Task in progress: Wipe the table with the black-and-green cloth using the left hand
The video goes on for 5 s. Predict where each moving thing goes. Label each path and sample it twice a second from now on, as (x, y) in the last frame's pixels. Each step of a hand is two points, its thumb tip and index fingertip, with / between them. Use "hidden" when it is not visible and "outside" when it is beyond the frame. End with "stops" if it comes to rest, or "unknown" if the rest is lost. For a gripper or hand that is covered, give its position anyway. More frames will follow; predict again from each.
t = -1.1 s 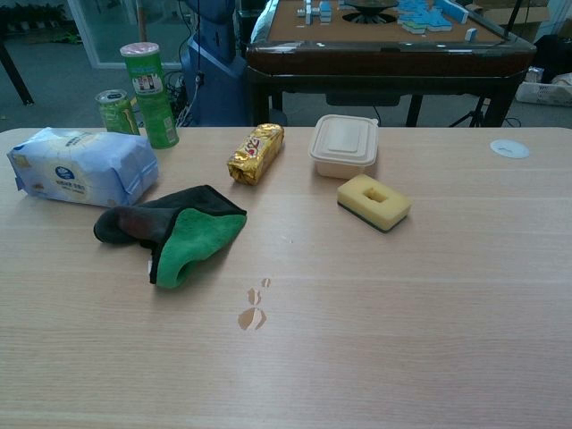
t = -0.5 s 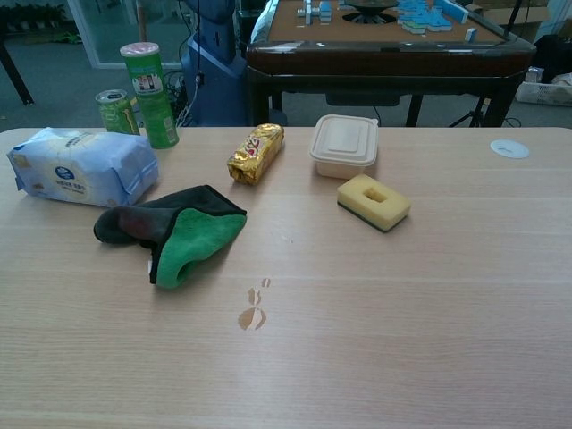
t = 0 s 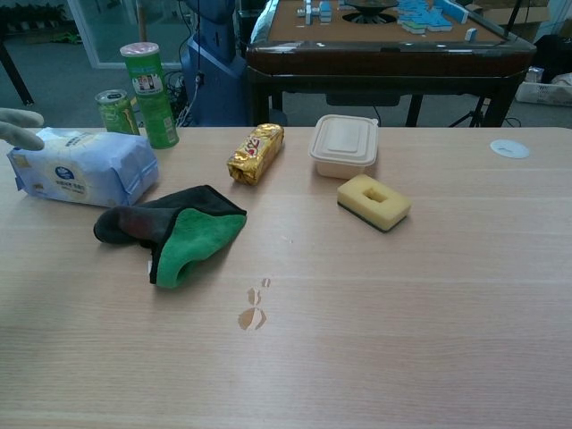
black-and-green cloth: (174, 231) (174, 231) (173, 232) (172, 234) (150, 258) (166, 286) (209, 335) (218, 339) (198, 311) (200, 313) (222, 334)
left robot hand: (0, 232)/(42, 146) (90, 243)/(147, 173) (133, 249)/(177, 196) (149, 257)/(181, 223) (162, 254)/(164, 231) (176, 282)/(181, 257) (211, 332)/(223, 305) (216, 335)/(230, 309) (197, 309)/(210, 285) (199, 312)/(212, 290) (218, 332)/(231, 309)

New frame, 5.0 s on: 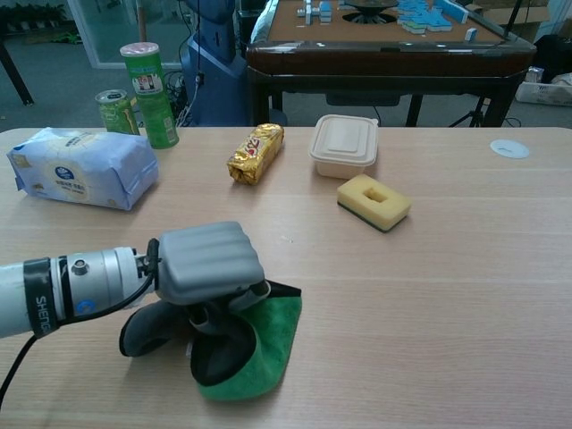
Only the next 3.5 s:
black-and-green cloth: (222, 334) (187, 298) (231, 359) (214, 329) (171, 255) (158, 218) (161, 230) (161, 235)
left robot hand: (218, 332)/(231, 309) (186, 299)/(198, 278) (231, 359)/(245, 333) (214, 327)/(226, 304) (173, 254)/(182, 232) (160, 209)/(189, 164) (141, 202)/(186, 130) (68, 191)/(101, 107)

